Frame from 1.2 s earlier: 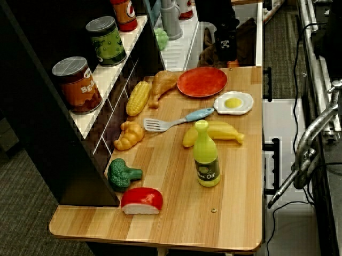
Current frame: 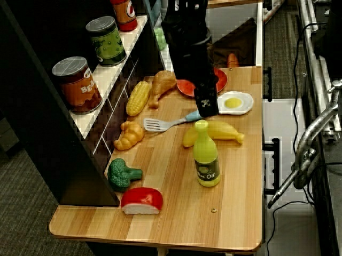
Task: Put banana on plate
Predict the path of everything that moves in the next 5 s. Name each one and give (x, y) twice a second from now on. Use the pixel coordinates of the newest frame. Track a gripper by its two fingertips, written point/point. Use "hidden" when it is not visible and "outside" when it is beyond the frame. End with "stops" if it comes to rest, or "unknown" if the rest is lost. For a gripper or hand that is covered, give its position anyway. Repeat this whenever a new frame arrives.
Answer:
yellow toy banana: (213, 132) (213, 132) (213, 132) (213, 132) (213, 132) (213, 133) (213, 126) (212, 117) (211, 109) (209, 54) (231, 52)
black robot gripper: (209, 116)/(207, 93) (214, 117)/(212, 94) (220, 118)/(218, 95) (219, 123)/(217, 101) (217, 130)/(215, 110) (220, 135)/(218, 120) (220, 131)/(219, 116) (221, 124)/(219, 109) (221, 117)/(219, 102) (218, 66)/(216, 51) (239, 65)/(238, 50)

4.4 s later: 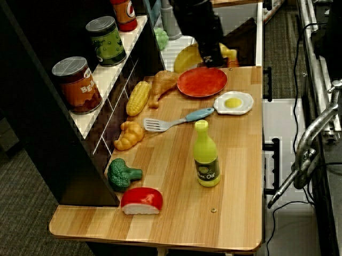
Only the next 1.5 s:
yellow toy banana: (204, 55) (227, 52) (233, 51) (213, 53)
black robot gripper: (214, 66)/(212, 51) (235, 65)/(234, 51) (240, 65)/(239, 50) (220, 64)/(221, 51)

